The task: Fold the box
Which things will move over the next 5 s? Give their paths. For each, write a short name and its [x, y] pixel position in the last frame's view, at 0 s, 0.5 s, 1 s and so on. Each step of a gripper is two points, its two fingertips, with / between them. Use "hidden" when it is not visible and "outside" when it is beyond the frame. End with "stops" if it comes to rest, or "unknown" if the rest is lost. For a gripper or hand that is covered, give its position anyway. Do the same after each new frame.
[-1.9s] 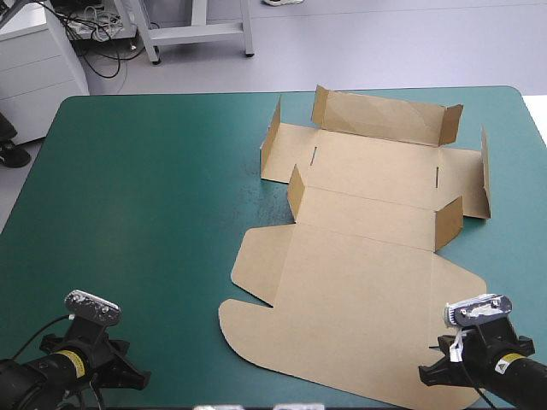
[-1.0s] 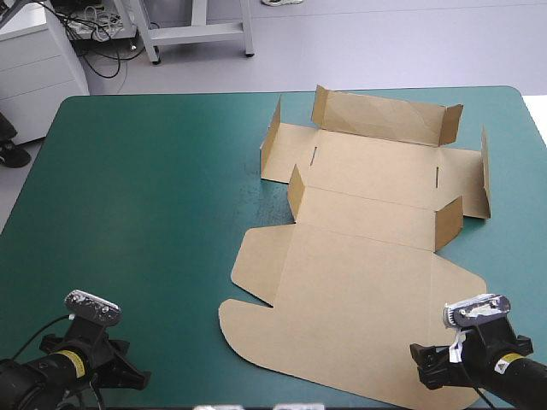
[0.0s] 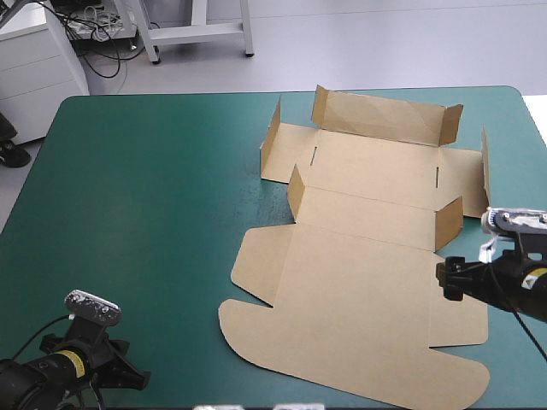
brown cardboard box: [366, 248] [366, 248] [366, 248] [366, 248] [367, 248] [375, 244] [379, 236] [362, 233] [334, 234] [307, 235] [300, 248]
right gripper: [439, 267]/[448, 295] [423, 210]/[429, 230] [428, 214]/[444, 224] [435, 219]/[455, 222] [443, 222]/[456, 223] [450, 208]/[456, 207] [441, 178]/[447, 177] [402, 162]/[406, 158] [348, 157]/[350, 152] [301, 156]/[301, 150] [290, 168]/[291, 162]

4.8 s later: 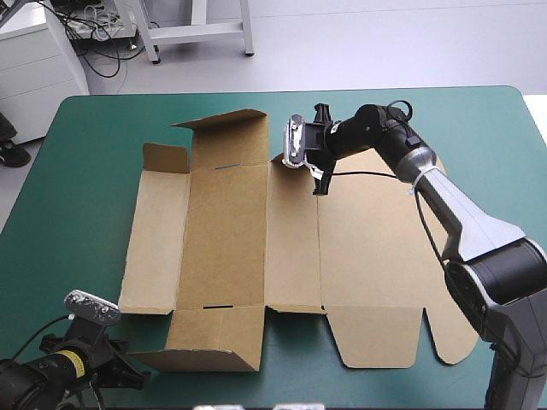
brown cardboard box: [299, 244] [302, 256] [305, 266] stops
left gripper: [150, 374]/[145, 384] [150, 374]/[145, 384] [150, 374]/[145, 384] [150, 374]/[145, 384] [147, 372]/[142, 382] [139, 355]/[135, 365] [161, 306]/[157, 316] [183, 258]/[178, 267] [181, 242]/[177, 250] [160, 252]/[157, 259] [140, 262]/[137, 269]
right gripper: [291, 167]/[291, 161] [289, 172]/[292, 164] [293, 173]/[297, 163] [328, 158]/[332, 146] [376, 169]/[384, 165] [393, 223]/[396, 230] [400, 253]/[404, 262] [408, 283]/[412, 293] [411, 295]/[415, 306] stops

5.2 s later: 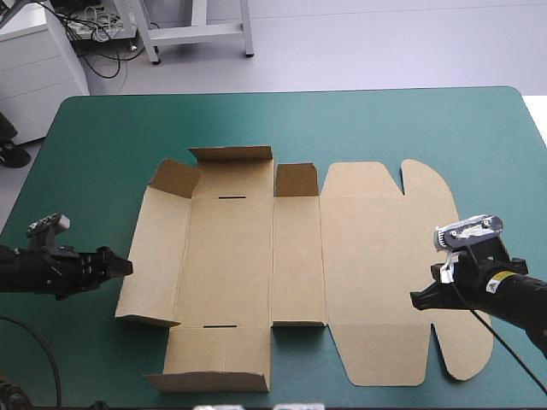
brown cardboard box: [305, 266] [306, 266] [303, 263] [286, 243] [286, 240] [304, 255] [303, 265] [303, 277] [300, 284] stops
left gripper: [131, 266]/[128, 272] [150, 270]/[147, 275] [164, 263]/[161, 267] [157, 209]/[154, 214] [176, 188]/[171, 191] [227, 197]/[224, 192] [247, 192]/[245, 183] [255, 196]/[254, 183] [259, 193]/[262, 180] stops
right gripper: [411, 295]/[415, 306] [410, 295]/[414, 306] [409, 294]/[413, 306] [414, 287]/[417, 299] [425, 266]/[429, 280] [441, 258]/[445, 273] [444, 255]/[448, 271] [443, 251]/[447, 266] [442, 239]/[445, 254] [426, 167]/[426, 188] [409, 118]/[410, 134]

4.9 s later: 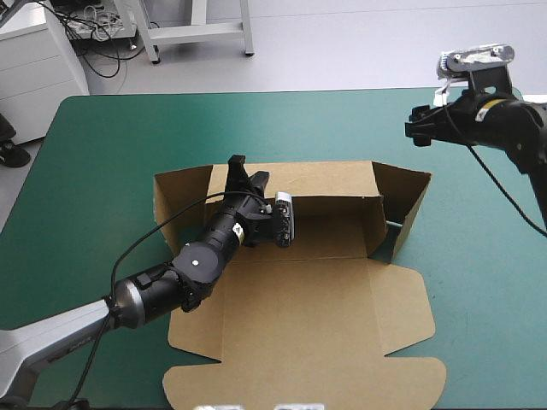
brown cardboard box: [297, 284] [297, 284] [297, 284] [296, 284] [296, 284] [294, 284] [292, 284] [292, 284] [293, 284] [296, 283] [316, 276]
left gripper: [256, 191]/[261, 179] [256, 191]/[261, 178] [256, 190]/[260, 178] [256, 190]/[260, 178] [256, 190]/[260, 178] [255, 190]/[259, 177] [254, 190]/[258, 177] [254, 191]/[258, 177] [256, 192]/[260, 179] [261, 196]/[265, 180] [288, 197]/[285, 168]
right gripper: [410, 119]/[410, 136] [404, 115]/[409, 128] [396, 143]/[397, 159] [396, 168]/[399, 182] [393, 193]/[398, 206] [380, 216]/[381, 227] [362, 223]/[364, 232] [348, 221]/[351, 229] [348, 217]/[353, 221] [361, 208]/[370, 205] [377, 198]/[387, 194]

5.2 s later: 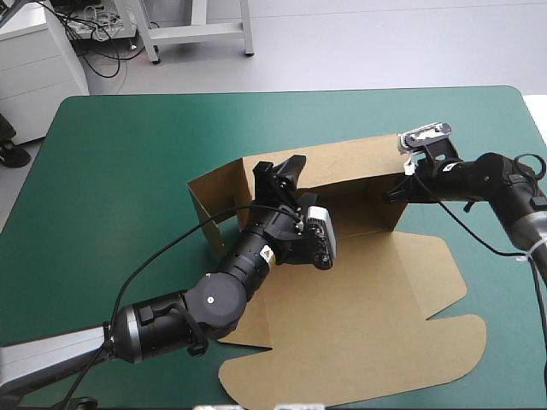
brown cardboard box: [332, 271] [332, 271] [332, 271] [331, 274] [335, 279] [333, 279] [333, 269] [331, 263] [330, 259] [329, 255] [329, 253]
left gripper: [309, 196]/[300, 157] [234, 178]/[227, 163] [158, 160]/[153, 169] [141, 222]/[138, 233] [138, 229]/[134, 240] [138, 226]/[135, 237] stops
right gripper: [389, 191]/[399, 187] [390, 192]/[400, 187] [391, 192]/[401, 188] [391, 195]/[401, 190] [401, 192]/[410, 190] [398, 189]/[407, 186] [383, 174]/[392, 172] [373, 162]/[389, 163] [368, 161]/[386, 162] [362, 160]/[383, 160] [369, 165]/[384, 164]

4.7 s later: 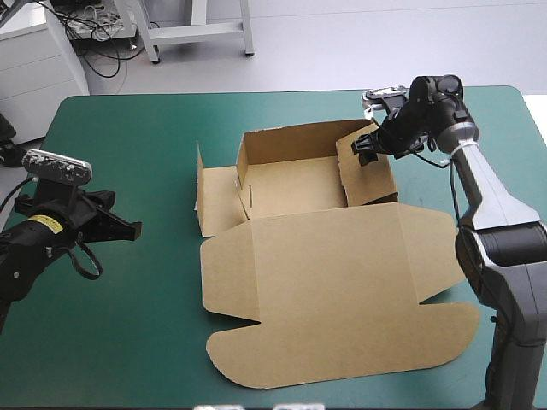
brown cardboard box: [329, 254] [329, 252] [336, 258] [362, 236] [381, 218] [365, 217] [350, 217] [347, 215] [348, 212] [348, 208] [341, 205]
left gripper: [141, 225]/[138, 236] [141, 226]/[138, 237] [142, 226]/[139, 237] [144, 228]/[142, 238] [149, 229]/[148, 238] [164, 210]/[164, 217] [181, 186]/[181, 191] [207, 181]/[207, 186] [218, 172]/[218, 178] [228, 164]/[228, 170] [233, 159]/[233, 166]
right gripper: [362, 162]/[384, 161] [373, 167]/[384, 165] [375, 166]/[384, 163] [428, 143]/[437, 143] [469, 124]/[479, 125] [455, 119]/[465, 126] [439, 114]/[449, 128] [434, 113]/[445, 126] [423, 114]/[433, 121] [411, 115]/[421, 116] [393, 116]/[403, 114]

